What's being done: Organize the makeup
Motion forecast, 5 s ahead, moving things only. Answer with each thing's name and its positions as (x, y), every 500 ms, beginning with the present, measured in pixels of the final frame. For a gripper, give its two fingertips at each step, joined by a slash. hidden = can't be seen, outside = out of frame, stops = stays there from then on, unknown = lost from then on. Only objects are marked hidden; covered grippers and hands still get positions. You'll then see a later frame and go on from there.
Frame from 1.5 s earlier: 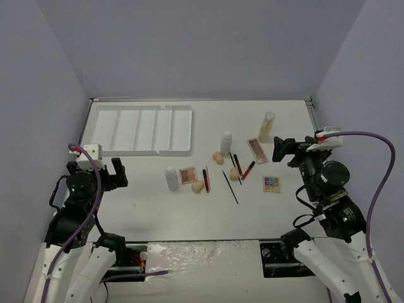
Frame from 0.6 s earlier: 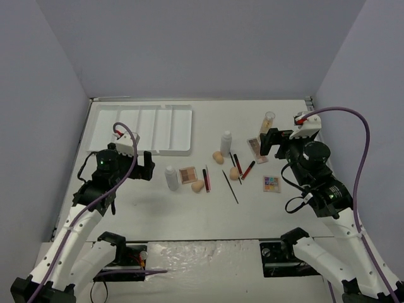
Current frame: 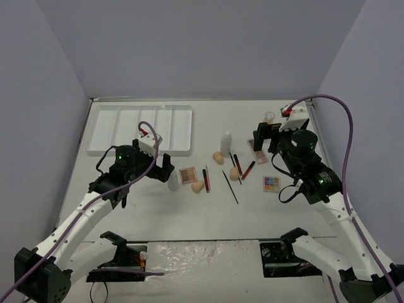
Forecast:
white bottle with blue label: (171, 179) (171, 179) (171, 179) hidden (126, 126) (109, 113) (101, 107) stops
robot's left gripper: (157, 157)/(175, 167) (162, 166)/(179, 173) (166, 170)/(180, 176) (168, 172)/(176, 174) (138, 131)/(147, 131) (94, 104)/(103, 102) (96, 98)/(104, 96) (97, 103)/(105, 102) (91, 107)/(109, 103) (110, 93)/(133, 95) (206, 137)/(221, 149)
robot's right gripper: (254, 132)/(280, 129) (252, 132)/(278, 128) (252, 132)/(278, 128) (253, 132)/(278, 128) (252, 132)/(277, 128) (245, 135)/(268, 129) (238, 140)/(260, 134) (236, 142)/(258, 135) (234, 143)/(255, 136) (238, 141)/(260, 132) (241, 140)/(264, 130)

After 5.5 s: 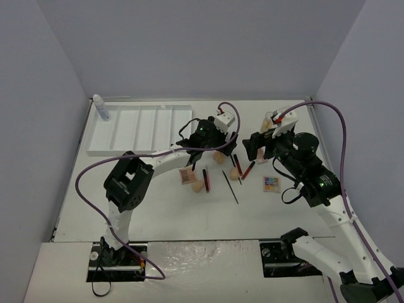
white bottle: (226, 144) (227, 143) (212, 126) (106, 124) (97, 124) (97, 121) stops
robot's left gripper: (223, 135)/(237, 145) (227, 141)/(233, 144) (201, 115)/(208, 118) (98, 118)/(106, 116) (91, 122)/(98, 120) (95, 118)/(102, 116) (91, 122)/(108, 117) (82, 115)/(104, 110) (125, 136)/(147, 138) (122, 160)/(144, 160) (122, 158)/(144, 158)
robot's right gripper: (243, 141)/(266, 131) (244, 142)/(266, 132) (243, 142)/(266, 133) (240, 143)/(262, 134) (238, 146)/(259, 137) (237, 146)/(259, 139) (237, 144)/(259, 138) (246, 133)/(268, 133) (260, 123)/(279, 126) stops

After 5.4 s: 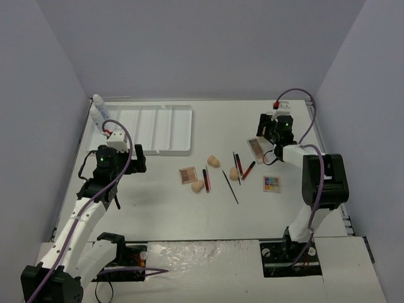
clear bottle of yellow liquid: (266, 128) (266, 127) (235, 124) (175, 156) (171, 162) (167, 168) (165, 172) (165, 172) (165, 172) (161, 171) (120, 136)
robot's left gripper: (122, 158)/(144, 158) (122, 158)/(144, 158) (121, 157)/(143, 157) (112, 153)/(136, 152) (111, 157)/(135, 155) (121, 160)/(144, 161) (134, 161)/(155, 165) (152, 165)/(171, 170) (157, 164)/(171, 166) (158, 164)/(165, 166) (106, 123)/(115, 121)
robot's right gripper: (260, 126)/(273, 127) (262, 124)/(269, 124) (231, 124)/(238, 121) (168, 161)/(173, 154) (159, 174)/(163, 167) (159, 177)/(168, 163) (172, 175)/(186, 157) (221, 145)/(243, 135) (227, 145)/(249, 136) (228, 145)/(251, 136) (230, 143)/(253, 135)

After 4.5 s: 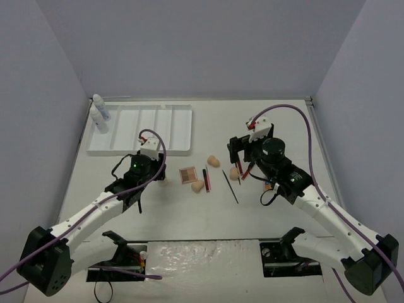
clear bottle of yellow liquid: (161, 170) (117, 133) (95, 132) stops
square brown eyeshadow palette: (188, 175) (188, 175) (188, 175) (188, 175) (188, 175) (188, 175) (188, 175) (188, 175) (188, 175) (184, 174) (165, 155)
robot's left gripper: (157, 164)/(164, 165) (103, 123)/(112, 121) (86, 129)/(93, 126) (88, 127)/(95, 124) (89, 126)/(97, 123) (77, 126)/(99, 119) (134, 136)/(156, 131) (178, 173)/(199, 170) (180, 176)/(199, 172) (180, 178)/(193, 174) (160, 158)/(173, 156)
robot's right gripper: (228, 145)/(251, 136) (230, 143)/(253, 135) (232, 145)/(255, 137) (233, 145)/(255, 137) (231, 148)/(253, 139) (230, 148)/(252, 139) (231, 148)/(253, 140) (233, 149)/(256, 142) (236, 151)/(258, 144) stops

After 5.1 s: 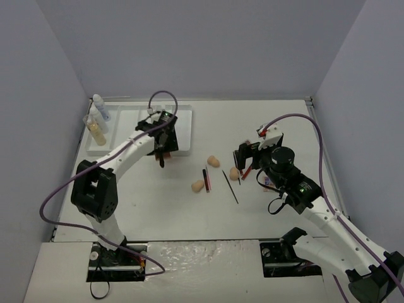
square brown eyeshadow palette: (163, 152) (136, 125) (129, 122) (128, 124) (128, 124) (128, 124) (128, 124) hidden hidden (128, 124) (128, 124)
long brown eyeshadow palette: (254, 152) (254, 152) (254, 152) hidden (254, 152) (254, 152) (250, 149) (224, 138) (196, 146) (192, 147) (190, 146)
robot's left gripper: (156, 153)/(170, 150) (122, 113)/(135, 113) (121, 119)/(135, 119) (120, 120)/(138, 119) (139, 129)/(161, 129) (137, 156)/(158, 158) (138, 156)/(160, 158) (149, 144)/(169, 143) (164, 143)/(181, 138) (178, 143)/(189, 138) (185, 143)/(188, 141)
robot's right gripper: (236, 151)/(258, 144) (234, 152)/(257, 145) (232, 155)/(253, 148) (238, 149)/(260, 146) (243, 142)/(263, 143) (245, 154)/(262, 152) (250, 153)/(259, 151) (229, 139)/(238, 135) (196, 153)/(204, 145) (193, 154)/(200, 146) (191, 153)/(198, 145)

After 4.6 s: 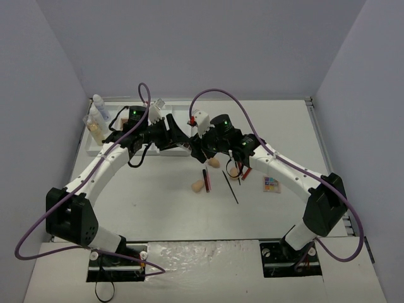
long brown eyeshadow palette: (191, 148) (190, 146) (188, 144) (173, 140) (133, 131) (122, 126) (127, 124) (129, 123) (129, 123) hidden hidden
robot's left gripper: (182, 144)/(189, 140) (188, 142)/(189, 142) (188, 141)/(188, 141) (165, 136)/(166, 136) (117, 128)/(118, 127) (116, 124)/(116, 123) (114, 123)/(117, 114) (114, 136)/(120, 120) (117, 142)/(136, 134) (129, 144)/(150, 142) (132, 144)/(153, 143)
robot's right gripper: (192, 154)/(199, 146) (191, 154)/(198, 145) (190, 157)/(203, 142) (209, 144)/(226, 131) (218, 149)/(237, 138) (228, 148)/(250, 140) (233, 147)/(255, 141) (248, 149)/(270, 151) (258, 170)/(279, 176) (259, 182)/(280, 187) (257, 182)/(275, 186)

